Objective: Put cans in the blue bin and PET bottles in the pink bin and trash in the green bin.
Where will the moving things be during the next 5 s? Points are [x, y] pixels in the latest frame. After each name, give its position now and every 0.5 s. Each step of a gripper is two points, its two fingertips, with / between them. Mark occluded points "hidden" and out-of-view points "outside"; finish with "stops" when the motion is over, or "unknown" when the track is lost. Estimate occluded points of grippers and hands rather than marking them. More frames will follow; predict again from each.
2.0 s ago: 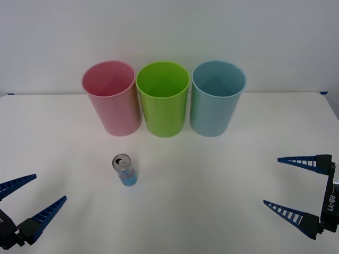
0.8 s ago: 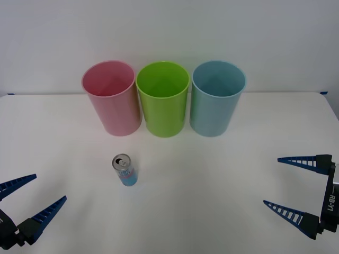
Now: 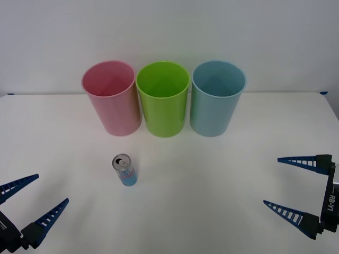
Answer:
robot's left gripper: [65, 201]/[38, 178] [63, 206]/[37, 182] [78, 207]/[54, 185] [104, 190]/[78, 170] [118, 178]/[93, 159] [132, 173]/[108, 154] [140, 166]/[116, 148] [136, 163]/[123, 152] [133, 160]/[130, 157] [134, 159]/[131, 157] [134, 162]/[131, 159]

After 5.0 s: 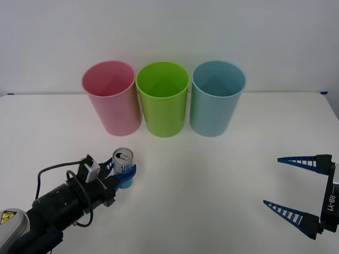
blue and silver drink can: [123, 168] [135, 166] [142, 158] [166, 118] [186, 72] [209, 40] [208, 37] [214, 41] [215, 46] [215, 51] [213, 78]
robot's left gripper: [134, 162]/[131, 159] [147, 161]/[143, 157] [156, 151]/[152, 147] [180, 111]/[177, 108] [200, 61]/[196, 59] [223, 28]/[218, 27] [220, 29]/[215, 28] [225, 33]/[221, 32] [225, 41]/[221, 39] [226, 46]/[220, 45] [241, 47]/[211, 40]

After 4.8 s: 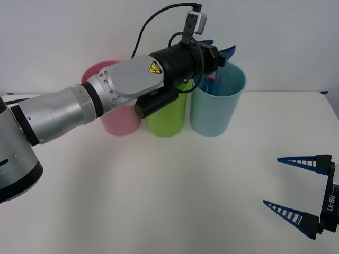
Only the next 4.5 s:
robot's left gripper: [235, 48]/[215, 42] [243, 43]/[212, 34] [247, 37]/[215, 29] [257, 2]/outside outside [181, 13]/[155, 5] [136, 65]/[117, 43] [109, 123]/[92, 94] [110, 163]/[89, 137] [114, 187]/[89, 165]

